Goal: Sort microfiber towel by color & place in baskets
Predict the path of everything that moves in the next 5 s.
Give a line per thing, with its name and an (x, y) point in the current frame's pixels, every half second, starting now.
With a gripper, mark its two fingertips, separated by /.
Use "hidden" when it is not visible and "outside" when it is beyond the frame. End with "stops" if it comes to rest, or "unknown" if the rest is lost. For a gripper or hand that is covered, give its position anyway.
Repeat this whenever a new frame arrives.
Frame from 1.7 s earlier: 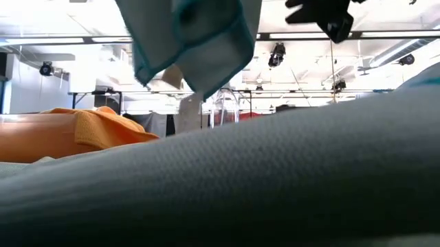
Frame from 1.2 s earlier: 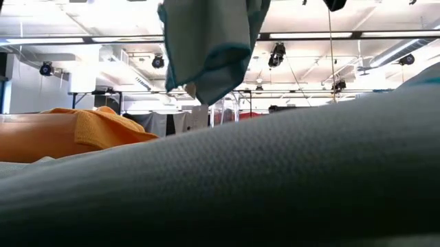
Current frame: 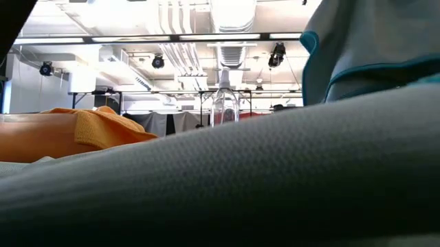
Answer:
gray towel with teal trim: (378, 58) (380, 63) (381, 68) (380, 79) (377, 93) stops
left gripper: outside outside (368, 29)/(366, 32) (332, 45)/(329, 48) (271, 73)/(268, 75) outside outside outside (136, 4)/(135, 9) stops
right gripper: outside outside outside outside outside outside (315, 8)/(318, 0) (331, 28)/(330, 17) (353, 54)/(347, 39) outside outside

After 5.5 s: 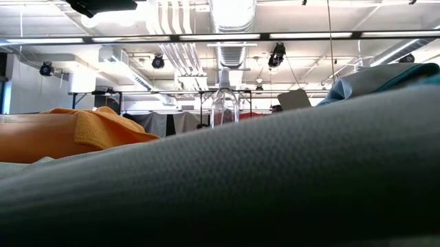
orange microfiber towel: hidden hidden hidden hidden hidden hidden (262, 49) (143, 54) (86, 40) (65, 61) (56, 80)
right gripper: outside outside outside outside outside outside outside outside outside (84, 3)/(84, 0) (75, 18)/(75, 14)

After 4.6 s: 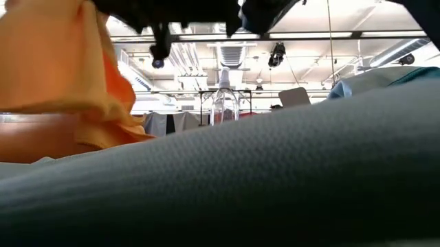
gray towel with teal trim: (244, 177) (244, 177) (244, 177) (244, 177) (244, 177) (244, 177) (244, 177) (244, 175) (244, 174) (243, 167) (233, 153)
orange microfiber towel: (60, 65) (55, 84) (55, 97) (55, 110) (55, 115) stops
right gripper: (84, 3)/(84, 0) (73, 21)/(73, 17) (109, 28)/(106, 15) (145, 34)/(139, 12) outside (294, 56)/(302, 54) (312, 124)/(327, 118) (312, 148)/(330, 144) (311, 153)/(323, 151) (313, 148)/(320, 148) outside

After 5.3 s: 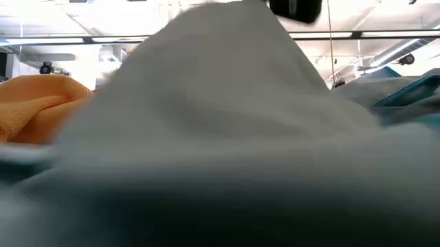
gray towel with teal trim: (227, 144) (256, 83) (295, 71) (322, 57) (320, 41) (324, 37) (370, 53) (380, 59) (382, 60) (379, 70) (375, 78)

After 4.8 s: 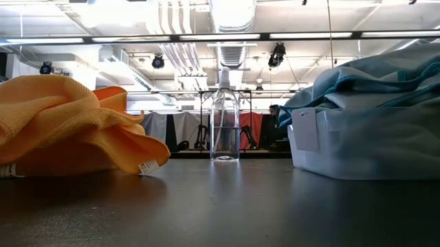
right gripper: outside (251, 12)/(247, 0) (257, 15)/(254, 2) (269, 17)/(266, 3) (275, 20)/(272, 7) (281, 14)/(279, 1) (284, 10)/(283, 0) (285, 10)/(283, 0) (289, 8)/(287, 0) (298, 5)/(296, 0) (305, 4)/(302, 0)

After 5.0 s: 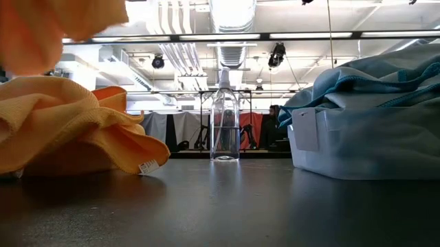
orange microfiber towel: (47, 24) (31, 59) (22, 72) (21, 78) stops
left gripper: outside (20, 18)/(26, 18) (4, 51)/(9, 49) (0, 57)/(9, 55) (0, 53)/(11, 51) outside outside outside outside outside outside

